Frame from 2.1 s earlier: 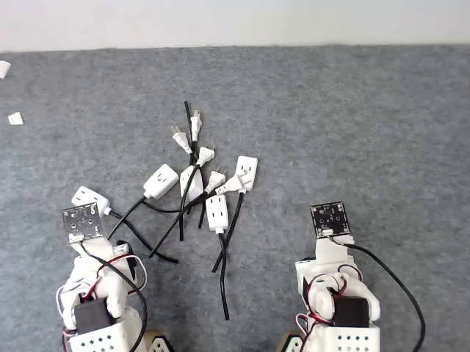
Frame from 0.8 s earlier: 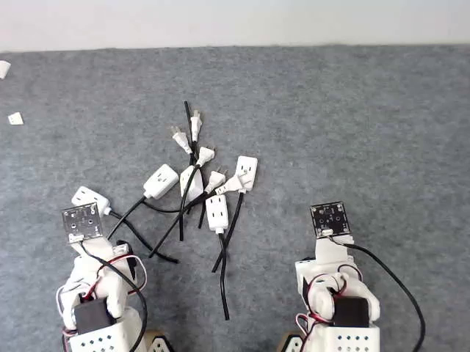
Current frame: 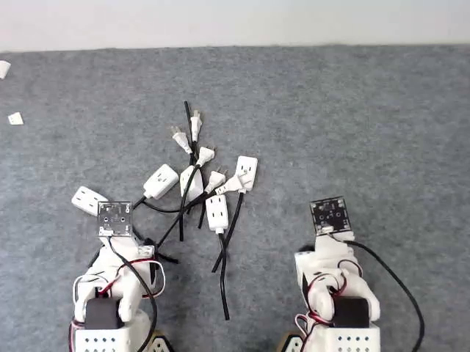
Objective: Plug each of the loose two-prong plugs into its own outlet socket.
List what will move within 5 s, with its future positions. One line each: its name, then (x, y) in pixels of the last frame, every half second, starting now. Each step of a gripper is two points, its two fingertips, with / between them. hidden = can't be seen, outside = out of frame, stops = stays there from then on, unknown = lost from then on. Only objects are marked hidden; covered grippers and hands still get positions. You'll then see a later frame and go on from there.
white outlet socket with black cord: (217, 213) (217, 213) (217, 213) (217, 213) (217, 213) (217, 214) (217, 214) (217, 215) (220, 210) (235, 221) (234, 223)
white outlet socket with black cord: (246, 174) (246, 174) (246, 174) hidden hidden hidden hidden hidden (248, 175) (255, 176) (259, 177)
left gripper: (140, 239)/(148, 239) (125, 238)/(133, 238) (107, 213)/(116, 210) (108, 212)/(117, 208) (109, 210)/(118, 206) (110, 209)/(118, 205) stops
right gripper: (314, 245)/(306, 247) (327, 224)/(319, 224) (334, 220)/(325, 222) (294, 206)/(286, 214) (253, 192)/(248, 206) (229, 182)/(225, 203) (227, 180)/(224, 206) (226, 178)/(224, 209) (231, 177)/(226, 207) (234, 180)/(234, 206) (233, 182)/(234, 201)

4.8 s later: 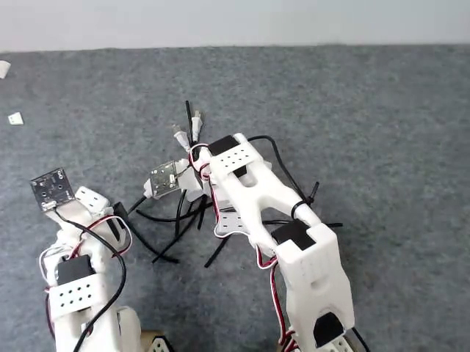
white two-prong plug with black cord: hidden hidden (224, 181) (235, 190) (237, 198) (243, 193) (225, 208) hidden hidden hidden hidden
white outlet socket with black cord: (160, 182) (160, 182) (166, 169) stops
left gripper: (110, 208)/(119, 202) (110, 208)/(119, 202) (113, 205)/(122, 201) (147, 214)/(157, 213) (179, 232)/(189, 236) (188, 238)/(199, 244) (189, 238)/(201, 244) (188, 244)/(201, 252) (198, 238)/(209, 241) (225, 224)/(239, 209) (233, 232)/(253, 219)
right gripper: (233, 182)/(234, 204) (233, 182)/(234, 197) (225, 172)/(224, 188) (236, 184)/(229, 195) (239, 194)/(226, 202) (245, 187)/(232, 196) (227, 202)/(215, 210) (217, 201)/(206, 209) (235, 184)/(222, 191) (269, 169)/(256, 179) (269, 169)/(256, 179)

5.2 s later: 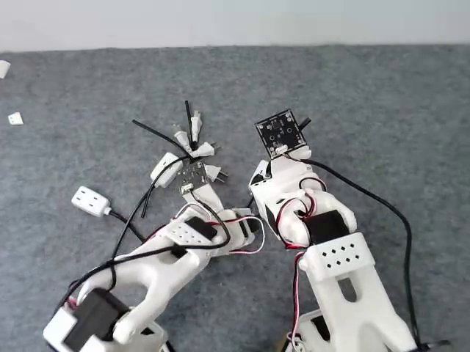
left gripper: (236, 235)/(258, 223) (229, 233)/(247, 223) (214, 230)/(234, 232) (204, 220)/(242, 207) (202, 215)/(236, 198) (203, 215)/(225, 203) (201, 218)/(233, 205) (201, 218)/(240, 202) (209, 213)/(240, 204) (210, 208)/(240, 201) (204, 208)/(228, 202)

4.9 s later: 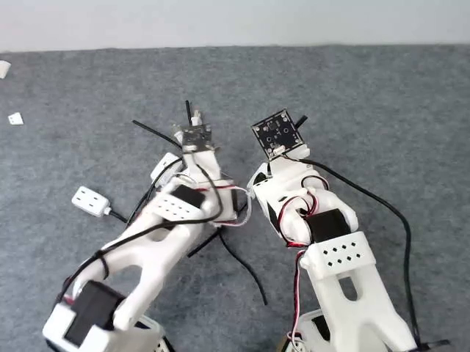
left gripper: (208, 207)/(235, 200) (187, 211)/(201, 210) (204, 219)/(226, 215) (199, 214)/(222, 208) (200, 217)/(226, 213) (201, 222)/(225, 221) (201, 235)/(228, 236) (201, 241)/(234, 240) (201, 241)/(238, 239) (187, 237)/(221, 233) (163, 232)/(194, 223)
right gripper: (269, 169)/(256, 178) (269, 169)/(256, 178) (269, 169)/(256, 178) (269, 169)/(256, 178) (269, 169)/(256, 178) (269, 169)/(256, 178) (269, 169)/(256, 178) (269, 169)/(256, 178) (262, 172)/(250, 180) (248, 181)/(235, 189) (231, 194)/(218, 202)

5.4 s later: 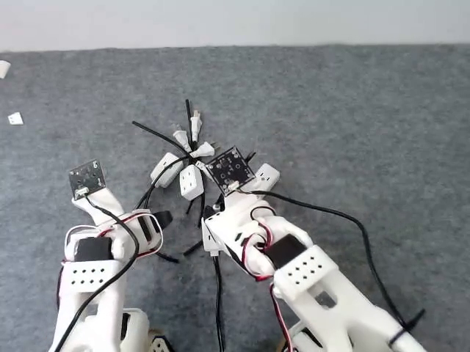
white two-prong plug with black cord: hidden hidden hidden hidden hidden hidden hidden hidden (190, 249) (211, 241) (321, 217)
white outlet socket with black cord: (211, 236) (211, 235) (211, 236) (212, 238) (213, 242) (214, 246) (214, 250) (213, 253) (213, 256) hidden hidden
left gripper: (143, 227)/(172, 216) (143, 227)/(172, 216) (144, 229)/(172, 218) (144, 230)/(173, 219) (144, 230)/(173, 219) (144, 230)/(173, 219) (144, 230)/(173, 219) (144, 230)/(173, 220) (145, 230)/(173, 220) (145, 231)/(175, 220) (148, 235)/(184, 222)
right gripper: (217, 204)/(205, 212) (215, 207)/(203, 216) (214, 207)/(202, 217) (214, 210)/(202, 220) (215, 218)/(203, 227) (216, 225)/(204, 235) (212, 231)/(203, 242) (206, 236)/(202, 250) (201, 241)/(201, 258) (223, 234)/(225, 250) (334, 214)/(329, 229)

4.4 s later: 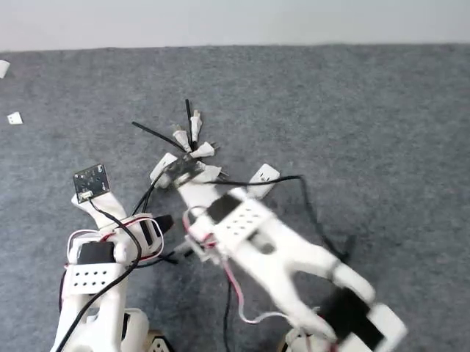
white two-prong plug with black cord: (189, 246) (299, 222) (418, 219) (464, 228) (467, 235) (466, 237) (466, 236) (466, 236) (466, 236) hidden (465, 264)
white outlet socket with black cord: hidden (192, 183) (192, 183) (192, 183) (192, 183) hidden hidden hidden hidden hidden (184, 246)
left gripper: (145, 230)/(173, 220) (148, 234)/(182, 221) (150, 236)/(188, 223) (151, 230)/(189, 212) (158, 214)/(204, 198) (172, 196)/(211, 182) (178, 188)/(202, 180) (177, 223)/(200, 219) (174, 246)/(198, 245) (170, 249)/(216, 246) (150, 249)/(208, 226)
right gripper: (201, 238)/(204, 254) (312, 218)/(308, 233) (431, 219)/(422, 232) (467, 230)/(465, 242) (469, 235)/(468, 248) (469, 236)/(468, 249) (469, 234)/(466, 249) (469, 234)/(466, 249) (469, 234)/(466, 249) (468, 229)/(455, 242) (428, 209)/(407, 215)

